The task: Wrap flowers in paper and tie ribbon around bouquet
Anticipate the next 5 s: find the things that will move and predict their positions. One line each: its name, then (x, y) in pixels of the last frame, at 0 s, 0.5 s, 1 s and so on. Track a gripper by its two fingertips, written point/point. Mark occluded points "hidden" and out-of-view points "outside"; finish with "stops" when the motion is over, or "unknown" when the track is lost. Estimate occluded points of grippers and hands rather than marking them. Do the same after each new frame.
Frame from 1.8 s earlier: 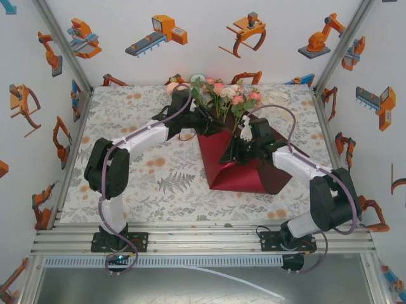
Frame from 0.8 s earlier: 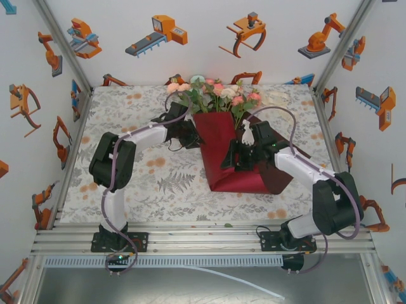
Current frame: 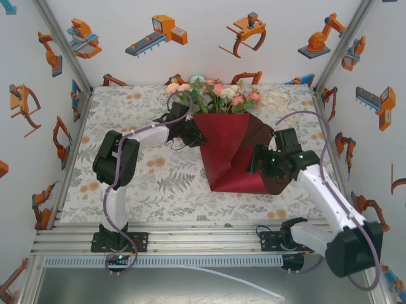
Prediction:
red and brown wrapping paper: (242, 155) (242, 154) (242, 154) (243, 153) (246, 152) (248, 152) (249, 151) (249, 151) (249, 151) (248, 149) (247, 147)
robot's left gripper: (199, 137)/(204, 134) (201, 138)/(205, 135) (202, 138)/(206, 134) (198, 156)/(202, 153) (215, 161)/(221, 158) (215, 164)/(219, 161) (217, 160)/(221, 157) (218, 157)/(222, 154) (196, 122)/(199, 119) (202, 122)/(204, 120) (202, 121)/(204, 119)
robot's right gripper: (251, 162)/(267, 165) (240, 147)/(241, 148) (233, 144)/(233, 144) (234, 144)/(234, 144) (234, 146)/(234, 146) (238, 142)/(245, 144) (255, 142)/(268, 153) (242, 163)/(248, 168) (248, 166)/(248, 166) (250, 158)/(260, 162) (218, 148)/(221, 148)

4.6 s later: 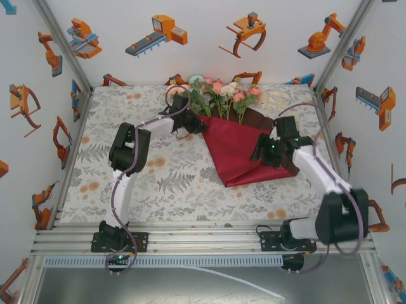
robot's left gripper: (202, 123)/(204, 121) (202, 121)/(204, 119) (197, 117)/(198, 115) (188, 107)/(191, 103) (222, 134)/(227, 133) (225, 146)/(229, 145) (226, 147)/(231, 145) (228, 148)/(233, 147) (226, 152)/(231, 151) stops
robot's right gripper: (255, 151)/(265, 155) (216, 157)/(217, 157) (229, 173)/(229, 173) (229, 158)/(230, 158) (248, 148)/(253, 149) (267, 148)/(277, 153) (259, 145)/(260, 146) (250, 146)/(250, 146) (262, 134)/(271, 138) (292, 148)/(307, 163) (280, 146)/(292, 159)

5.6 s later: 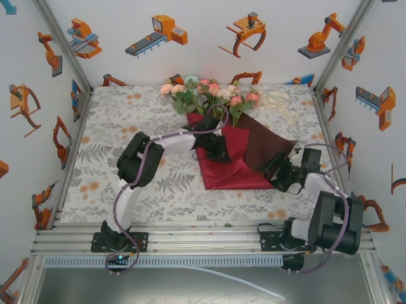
red and brown wrapping paper: (239, 154) (240, 155) (237, 154) (235, 153) (229, 150) (220, 146) (217, 145) (219, 144) (219, 144) (213, 145) (213, 147)
robot's left gripper: (226, 154)/(231, 153) (227, 154)/(231, 153) (227, 153)/(232, 152) (227, 153)/(232, 152) (228, 153)/(233, 152) (229, 152)/(234, 151) (221, 142)/(226, 139) (193, 132)/(199, 129) (192, 146)/(199, 143) (195, 145)/(201, 143) (195, 136)/(199, 130)
robot's right gripper: (264, 163)/(273, 176) (271, 172)/(284, 187) (262, 172)/(271, 186) (269, 177)/(270, 178) (269, 160)/(269, 160) (232, 141)/(232, 141) (231, 143)/(231, 143) (229, 139)/(229, 139) (224, 133)/(224, 133) (204, 139)/(204, 139) (205, 142)/(209, 143)

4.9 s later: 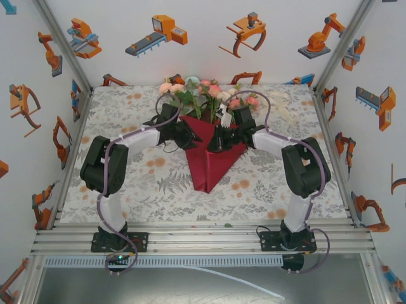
red and brown wrapping paper: (213, 147) (215, 148) (218, 149) (221, 149) (225, 152) (230, 155) (233, 158) stops
robot's left gripper: (192, 139)/(197, 134) (205, 132)/(209, 126) (212, 140)/(215, 133) (217, 131)/(217, 131) (217, 125)/(217, 125) (187, 121)/(191, 120) (194, 146)/(200, 143) (200, 147)/(206, 144) (211, 146)/(219, 145) (212, 154)/(219, 154) (213, 154)/(220, 153)
robot's right gripper: (205, 142)/(207, 142) (208, 144)/(213, 145) (207, 140)/(212, 140) (221, 123)/(229, 124) (257, 136)/(271, 141) (278, 171)/(294, 187) (263, 173)/(275, 188) (271, 174)/(285, 190) (280, 159)/(296, 173) (267, 155)/(280, 169) (253, 167)/(264, 181)

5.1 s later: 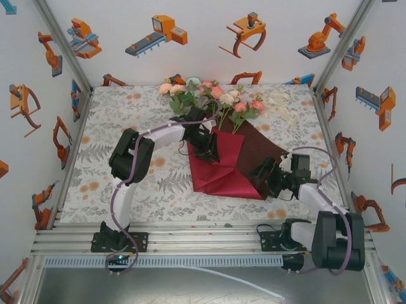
red and brown wrapping paper: (233, 160) (233, 162) (233, 162) (233, 158) (222, 151) (213, 145) (210, 143) (208, 143) (208, 144) stops
robot's left gripper: (214, 154)/(221, 153) (215, 153)/(222, 152) (215, 152)/(222, 151) (215, 152)/(222, 151) (215, 151)/(222, 150) (198, 138)/(205, 134) (160, 126)/(167, 119) (177, 135)/(182, 129) (181, 135)/(186, 130) (178, 135)/(184, 129) (178, 121)/(182, 114)
robot's right gripper: (252, 169)/(262, 182) (249, 175)/(257, 184) (248, 175)/(256, 185) (254, 175)/(255, 177) (230, 138)/(230, 138) (217, 135)/(217, 135) (212, 128)/(212, 128) (195, 135)/(196, 135) (193, 138)/(195, 138) (188, 137)/(193, 138) (188, 139)/(193, 139)

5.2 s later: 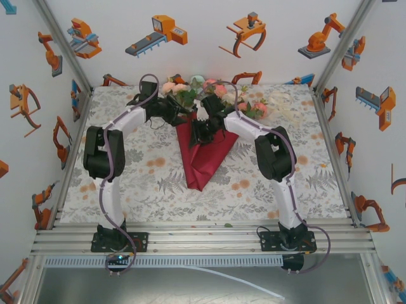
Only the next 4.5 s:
robot's left gripper: (182, 116)/(185, 109) (185, 124)/(190, 117) (189, 123)/(189, 123) (186, 124)/(186, 124) (186, 120)/(186, 120) (179, 118)/(183, 113) (182, 132)/(186, 129) (181, 154)/(185, 152) (180, 159)/(183, 157) (179, 161)/(183, 160)
robot's right gripper: (188, 139)/(193, 139) (188, 139)/(193, 139) (186, 139)/(195, 139) (198, 133)/(207, 134) (197, 136)/(200, 137) (191, 143)/(194, 144) (191, 143)/(194, 144) (195, 142)/(198, 143) (202, 147)/(206, 149) (221, 142)/(225, 144)

